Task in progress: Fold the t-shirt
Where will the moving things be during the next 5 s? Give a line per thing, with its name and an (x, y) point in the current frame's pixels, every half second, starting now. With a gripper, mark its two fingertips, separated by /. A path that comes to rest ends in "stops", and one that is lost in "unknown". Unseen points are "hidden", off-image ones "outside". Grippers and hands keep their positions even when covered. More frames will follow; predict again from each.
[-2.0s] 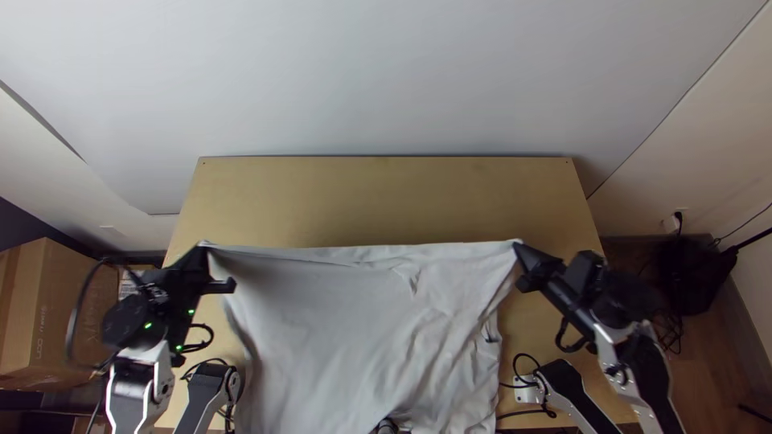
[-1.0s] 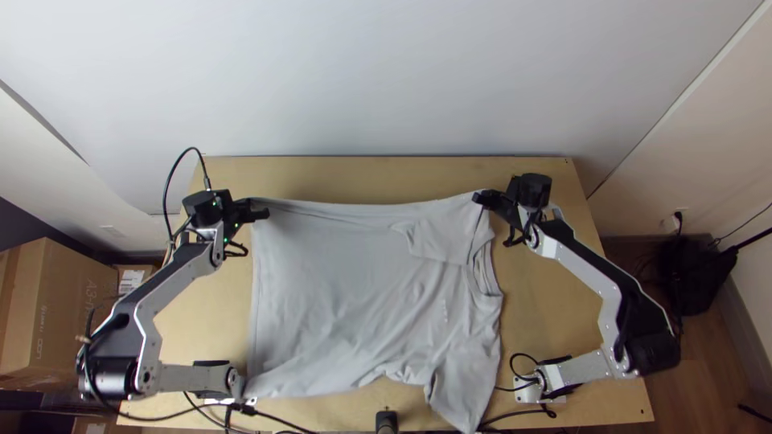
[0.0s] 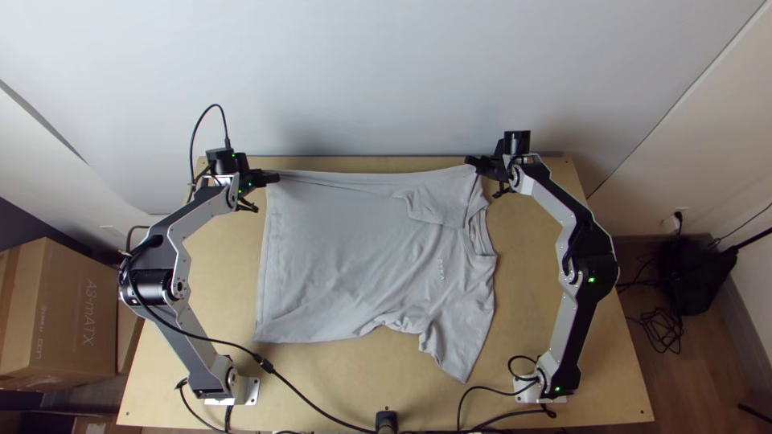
light grey t-shirt: (378, 258) (378, 264) (379, 270) stops
robot's left gripper: (262, 171)/(262, 171) (263, 185)/(263, 185) (261, 203)/(265, 203) (256, 216)/(256, 216) (242, 231)/(271, 230) (227, 236)/(257, 233) (213, 230)/(245, 227) (211, 232)/(244, 229) (210, 232)/(243, 229) (229, 282)/(259, 293) (236, 326)/(257, 351)
robot's right gripper: (467, 159)/(492, 167) (467, 166)/(494, 175) (469, 193)/(496, 201) (471, 214)/(499, 222) (474, 223)/(501, 231) (501, 223)/(531, 234) (489, 301)/(519, 314) (473, 331)/(505, 341) (462, 345)/(495, 349) (456, 347)/(489, 349) (455, 344)/(488, 346)

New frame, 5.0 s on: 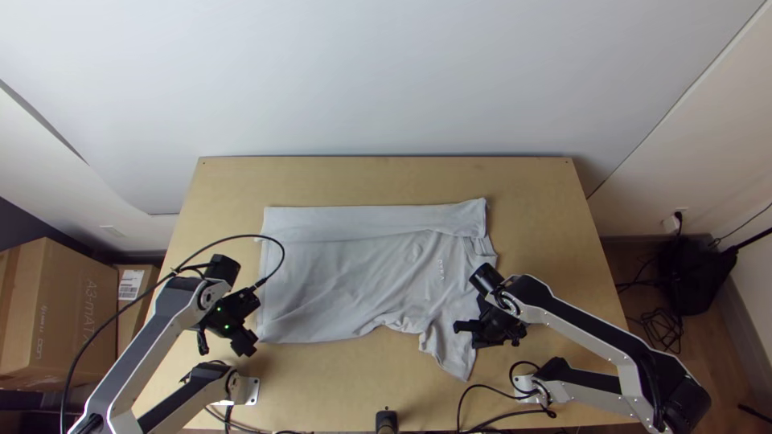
light grey t-shirt: (379, 275) (379, 275) (379, 272) (377, 268) (377, 257) (376, 248) (376, 240) stops
robot's left gripper: (236, 326)/(257, 351) (248, 328)/(266, 354) (246, 322)/(263, 348) (240, 316)/(257, 343) (245, 275)/(266, 298) (250, 242)/(271, 263) (251, 215)/(273, 232) (257, 207)/(278, 222) (242, 205)/(263, 208) (242, 223)/(256, 219) (260, 239)/(272, 234)
robot's right gripper: (455, 344)/(488, 346) (455, 340)/(488, 343) (466, 324)/(498, 331) (488, 300)/(521, 308) (483, 275)/(515, 282) (472, 237)/(503, 245) (464, 209)/(493, 217) (459, 198)/(486, 206) (472, 170)/(501, 180) (481, 143)/(492, 169) (478, 140)/(488, 166)

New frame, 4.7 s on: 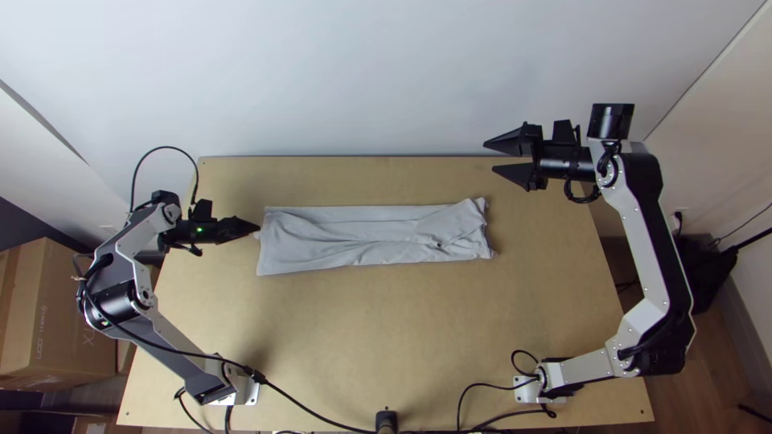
light grey t-shirt: (375, 236) (375, 236) (375, 236) (377, 236) (348, 238) (299, 244) (288, 245) (304, 244) (319, 242) (332, 239) (335, 240)
robot's left gripper: (249, 232)/(262, 227) (268, 240)/(282, 237) (270, 240)/(285, 237) (282, 234)/(300, 236) (276, 238)/(295, 238) (195, 248)/(220, 247) (165, 222)/(198, 234) (206, 198)/(235, 222) (279, 190)/(301, 219) (327, 202)/(346, 230) (364, 210)/(380, 239)
robot's right gripper: (483, 140)/(492, 166) (476, 141)/(486, 166) (479, 142)/(489, 167) (477, 143)/(488, 167) (477, 146)/(487, 169) (487, 154)/(505, 173) (490, 183)/(516, 195) (506, 195)/(533, 207) (517, 202)/(544, 214) (516, 214)/(543, 226) (511, 222)/(537, 234)

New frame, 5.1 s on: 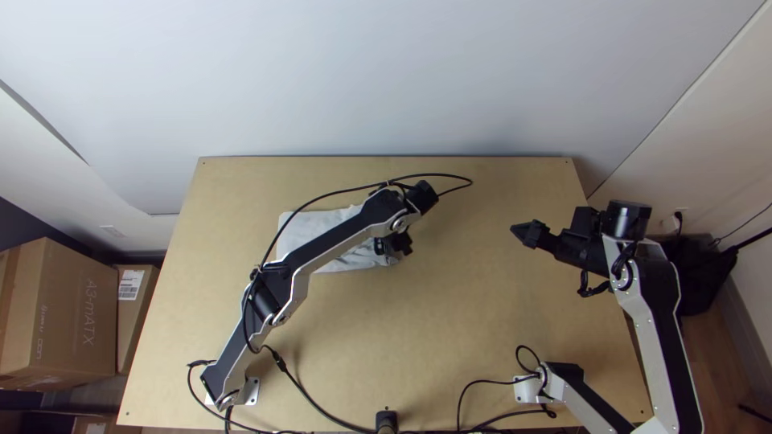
light grey t-shirt: (335, 240) (335, 240) (335, 240) (336, 240) (336, 241) (337, 241) (337, 241) (336, 242) (367, 233) (454, 210) (523, 196)
robot's left gripper: (381, 210)/(398, 239) (373, 171)/(403, 198) (249, 147)/(291, 154) (193, 181)/(236, 180) (188, 174)/(229, 172) (177, 173)/(217, 170) (172, 172)/(213, 168) (165, 168)/(206, 163) stops
robot's right gripper: (509, 225)/(535, 237) (465, 232)/(492, 238) (376, 196)/(408, 188) (346, 199)/(376, 187) (389, 257)/(416, 244) (401, 233)/(431, 228) (369, 211)/(393, 218) (359, 215)/(382, 222) (370, 224)/(392, 232) (489, 191)/(505, 206) (567, 182)/(578, 203)

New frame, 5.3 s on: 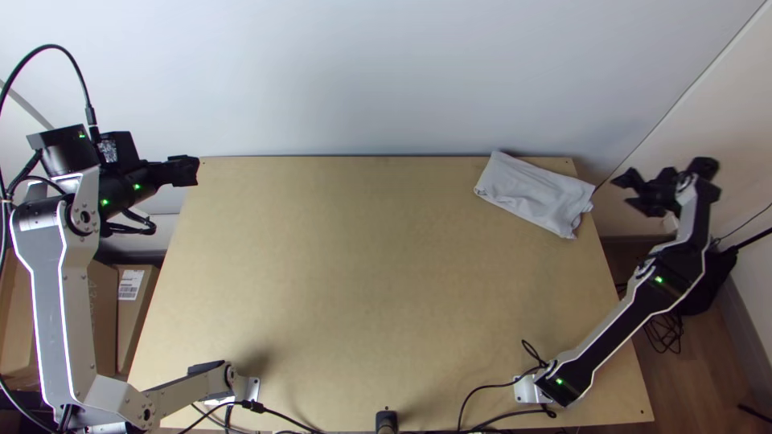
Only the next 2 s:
robot's left gripper: (161, 164)/(203, 160) (89, 130)/(143, 121) (39, 199)/(101, 184) (131, 246)/(178, 236) (188, 261)/(228, 257)
robot's right gripper: (614, 177)/(630, 197) (762, 46)/outside (744, 195)/outside (624, 247)/(680, 261) (538, 258)/(572, 263)

